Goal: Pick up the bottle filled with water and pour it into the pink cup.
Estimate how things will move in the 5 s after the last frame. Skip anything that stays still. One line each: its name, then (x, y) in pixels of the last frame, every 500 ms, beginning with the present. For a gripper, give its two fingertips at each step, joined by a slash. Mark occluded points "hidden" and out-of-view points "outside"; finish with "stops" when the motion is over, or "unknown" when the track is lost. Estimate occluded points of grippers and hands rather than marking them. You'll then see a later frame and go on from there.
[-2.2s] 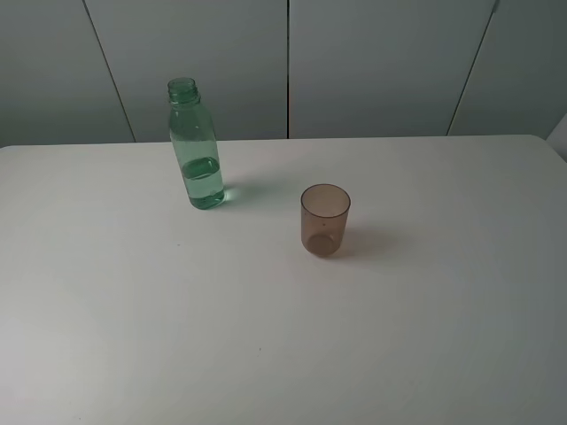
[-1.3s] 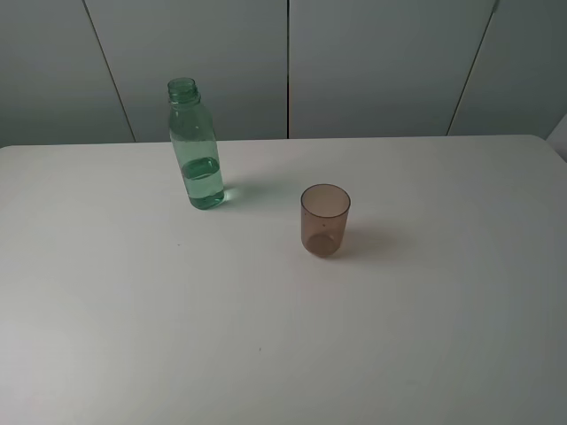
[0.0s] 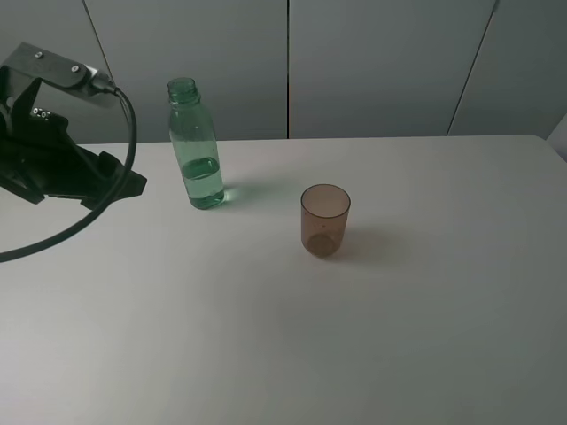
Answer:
black robot gripper: (146, 182)/(140, 176) (153, 204)/(142, 197) (172, 188)/(125, 165) (184, 193)/(133, 172) (192, 197)/(143, 178) (200, 179)/(151, 163) (208, 176)/(159, 161) (217, 173)/(169, 159) (226, 172)/(178, 158) (231, 172)/(183, 158) (232, 172)/(185, 159)

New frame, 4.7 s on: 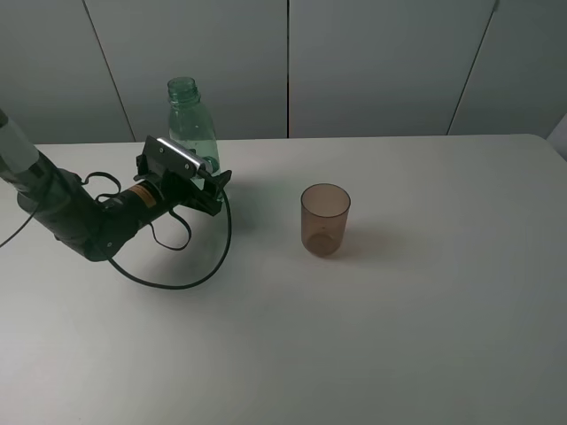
green transparent bottle: (196, 146) (200, 147) (207, 146) (232, 88) (250, 57) (266, 72) (282, 95) (298, 118) (305, 129) (306, 132) (307, 134)
black robot gripper: (232, 172)/(183, 158) (232, 173)/(187, 159) (235, 172)/(193, 157) (262, 117)/(227, 94) (274, 86)/(241, 54) (282, 96)/(259, 59) (290, 113)/(283, 73) (298, 130)/(307, 87) (304, 135)/(316, 92) stops

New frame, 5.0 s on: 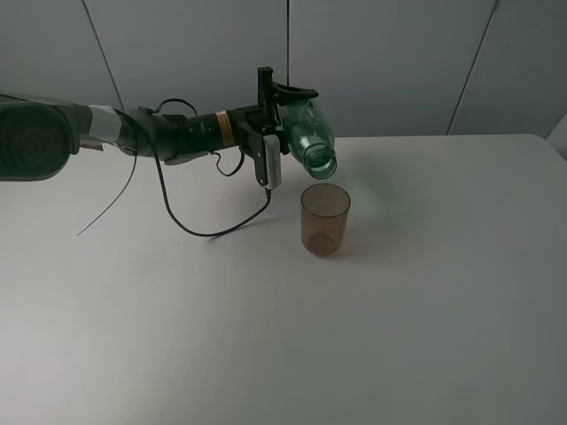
green transparent bottle: (307, 134) (306, 134) (306, 133) (306, 130) (309, 127) (312, 124) (313, 123) (316, 118) (317, 115) (317, 111) (320, 108)
black robot gripper: (306, 135)/(319, 94) (305, 133)/(319, 96) (305, 132)/(319, 95) (305, 128)/(320, 92) (308, 124)/(322, 88) (311, 120)/(325, 85) (313, 117)/(327, 83) (318, 109)/(332, 77) (321, 104)/(336, 74) (322, 99)/(338, 70) (327, 95)/(345, 67)

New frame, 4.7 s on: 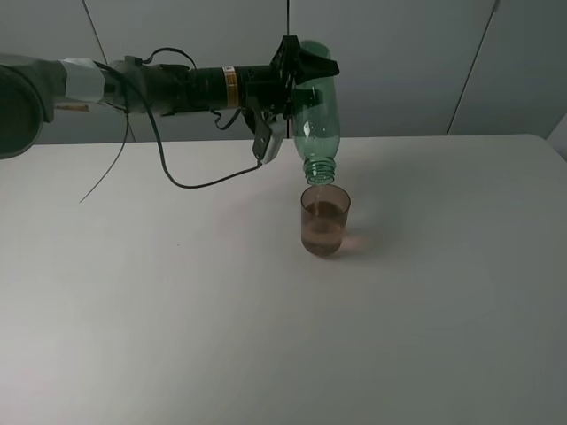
green transparent bottle: (316, 110) (323, 107) (323, 108) (291, 99) (208, 54) (152, 111) (148, 126) (124, 128) (129, 138) stops
black robot gripper: (322, 97)/(339, 68) (331, 93)/(349, 66) (330, 97)/(348, 66) (295, 109)/(297, 70) (235, 99)/(193, 78) (189, 143)/(143, 136) (183, 156)/(138, 148) (161, 156)/(117, 152) (165, 163)/(122, 159) (166, 168)/(121, 162) (169, 176)/(119, 166)

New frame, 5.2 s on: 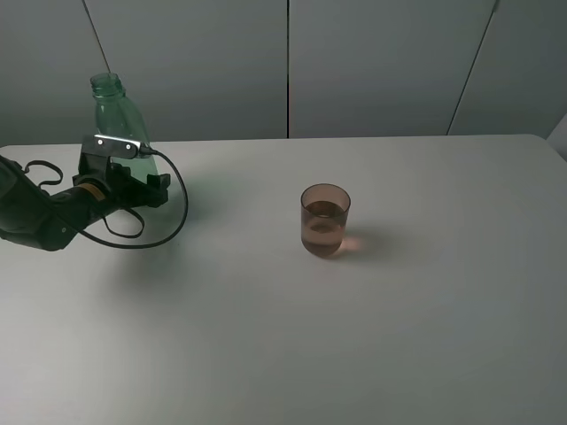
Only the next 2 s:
black robot gripper: (170, 178)/(118, 167) (165, 190)/(112, 175) (147, 218)/(124, 209) (74, 165)/(64, 156) outside

